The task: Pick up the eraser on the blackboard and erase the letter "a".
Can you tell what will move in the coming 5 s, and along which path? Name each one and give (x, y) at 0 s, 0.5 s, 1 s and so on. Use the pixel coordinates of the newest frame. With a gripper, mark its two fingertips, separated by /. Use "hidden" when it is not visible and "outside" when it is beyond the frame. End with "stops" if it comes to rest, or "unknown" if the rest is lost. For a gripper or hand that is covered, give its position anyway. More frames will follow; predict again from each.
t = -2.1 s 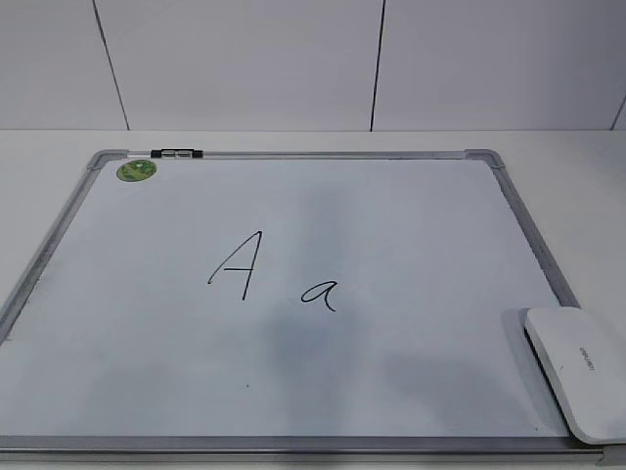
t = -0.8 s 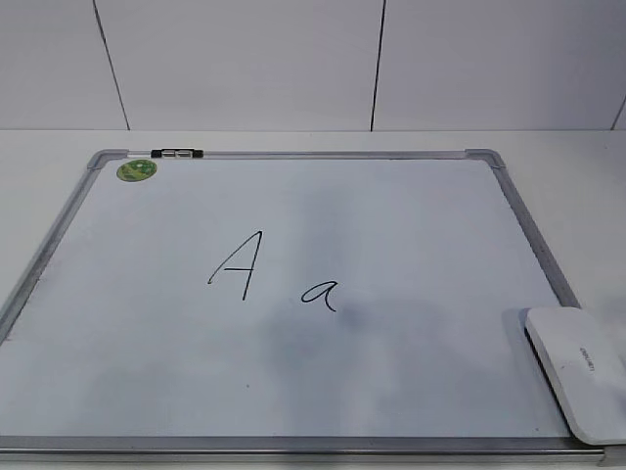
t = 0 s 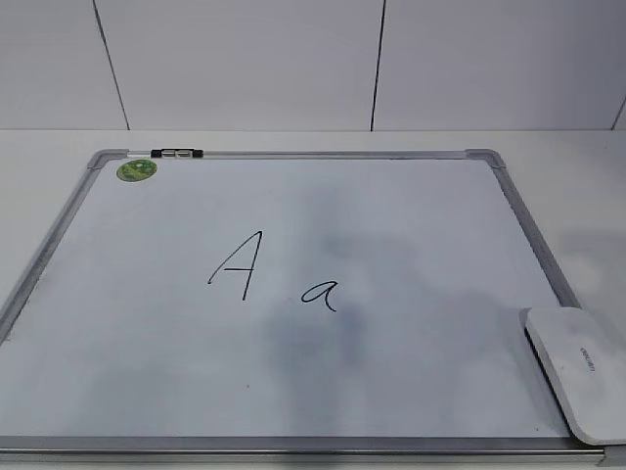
white board eraser: (584, 374) (584, 374) (584, 374) (584, 374) (584, 374) (584, 374) (584, 374) (584, 374) (584, 374) (587, 374) (577, 357)
right gripper: outside outside (621, 352)/(624, 347) (589, 376)/(624, 369) (561, 354)/(624, 348) (553, 362)/(624, 356) (545, 370)/(624, 363) (540, 377)/(624, 370) (541, 383)/(624, 375) (545, 383)/(624, 372) (535, 364)/(616, 352)

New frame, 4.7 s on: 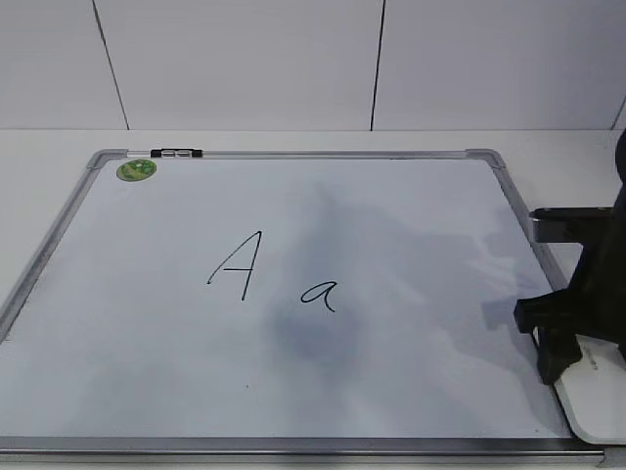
white board eraser: (588, 374) (568, 343) (548, 313) (537, 297) (531, 292) (517, 288) (504, 284) (499, 285) (498, 285) (498, 285) (465, 263)
left gripper: outside outside outside outside outside outside outside (1, 231)/(18, 226) (9, 257)/(37, 253) (22, 264)/(42, 261) (27, 263)/(41, 261)
right gripper: (547, 383)/(624, 370) (525, 349)/(609, 338) (504, 316)/(592, 306) (492, 300)/(581, 289) (486, 295)/(573, 283) (472, 291)/(558, 278) (460, 288)/(544, 274) (456, 290)/(539, 275) (455, 290)/(539, 275) (455, 290)/(538, 275) (427, 269)/(503, 255)

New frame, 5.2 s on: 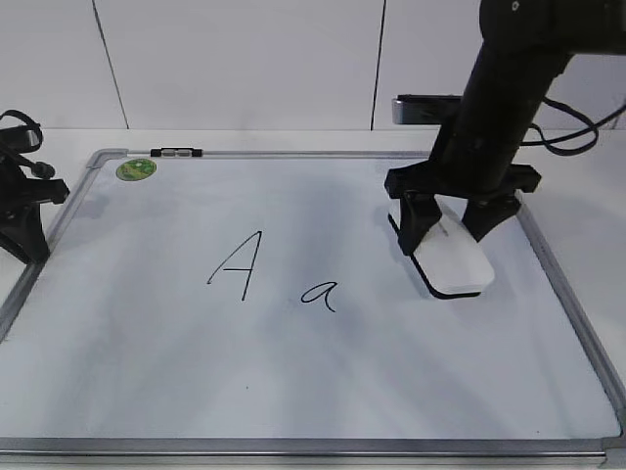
white board eraser: (442, 247) (383, 279) (378, 293) (359, 313) (337, 325) (361, 309) (411, 253) (465, 187) (516, 181) (526, 207) (525, 223)
right gripper: (407, 255)/(477, 241) (351, 291)/(414, 262) (348, 307)/(408, 277) (329, 327)/(386, 295) (307, 339)/(365, 304) (331, 320)/(391, 291) (377, 262)/(441, 239) (426, 192)/(497, 174) (480, 184)/(551, 175) (492, 212)/(561, 205) (492, 229)/(558, 220)

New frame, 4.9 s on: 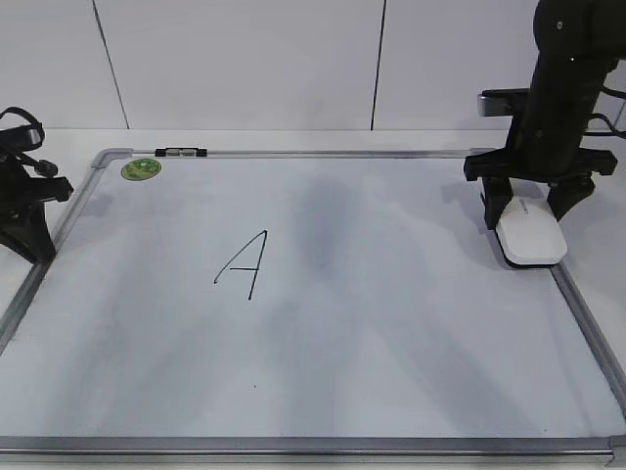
white board eraser: (524, 223) (527, 223) (520, 238) stops
left gripper: (34, 263)/(48, 261) (34, 263)/(48, 261) (34, 263)/(48, 261) (34, 263)/(48, 261) (21, 257)/(49, 249) (6, 144)/(35, 136) outside outside outside outside outside
right gripper: (491, 229)/(558, 220) (494, 230)/(561, 220) (488, 245)/(553, 236) (485, 245)/(552, 239) (492, 218)/(560, 213) (517, 150)/(585, 148) outside outside outside outside outside

